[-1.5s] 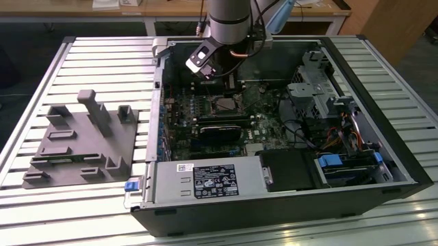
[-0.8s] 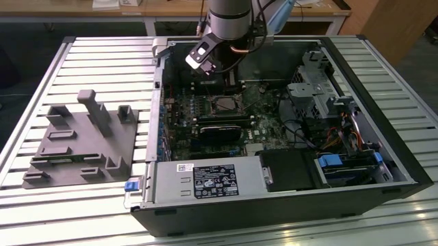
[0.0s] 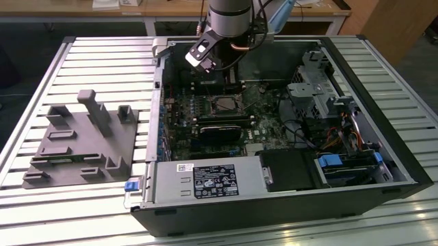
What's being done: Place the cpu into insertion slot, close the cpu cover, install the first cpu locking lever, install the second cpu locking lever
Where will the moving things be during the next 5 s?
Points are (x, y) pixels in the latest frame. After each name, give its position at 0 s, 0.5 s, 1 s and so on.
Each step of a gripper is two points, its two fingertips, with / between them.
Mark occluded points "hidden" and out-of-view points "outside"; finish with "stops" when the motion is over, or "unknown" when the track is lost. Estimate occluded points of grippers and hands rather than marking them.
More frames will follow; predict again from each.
gripper: (229, 96)/(229, 96) (229, 96)/(229, 95) (229, 95)/(229, 95) (229, 95)/(229, 95) (230, 93)/(230, 93) (230, 93)/(230, 93) (231, 93)/(231, 92) (235, 92)/(235, 92) (239, 92)/(239, 92) (244, 92)/(244, 92) (250, 92)/(250, 91)

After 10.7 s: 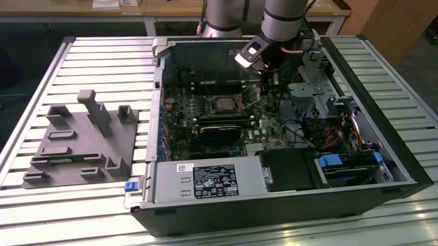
metal CPU socket cover: (250, 97) (249, 97) (248, 96) (246, 95) (243, 95) (241, 95) (238, 95) (235, 96) (233, 96) (231, 97) (229, 99)
gripper: (262, 97)/(262, 97) (261, 97)/(261, 96) (259, 96)/(259, 96) (256, 95)/(255, 95) (250, 95)/(250, 95) (244, 95)/(244, 95) (237, 95)/(237, 95) (236, 95)/(236, 95) (235, 96)/(235, 96) (233, 97)/(233, 97) (229, 99)/(229, 99)

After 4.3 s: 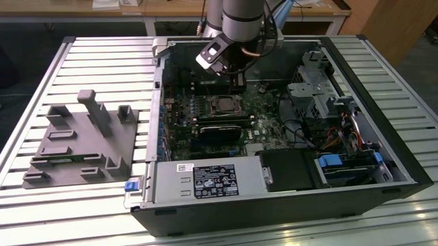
metal CPU socket cover: (231, 96) (230, 98) (229, 100) (227, 101) stops
gripper: (234, 97)/(234, 97) (231, 98)/(231, 98) (228, 100)/(228, 100) stops

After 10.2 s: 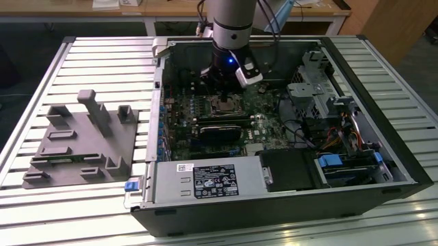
gripper: (224, 103)/(224, 103) (224, 103)/(224, 103) (224, 103)/(224, 103) (224, 103)/(224, 103) (224, 103)/(224, 103) (223, 104)/(223, 104) (221, 104)/(221, 104) (219, 105)/(219, 105) (217, 106)/(217, 106) stops

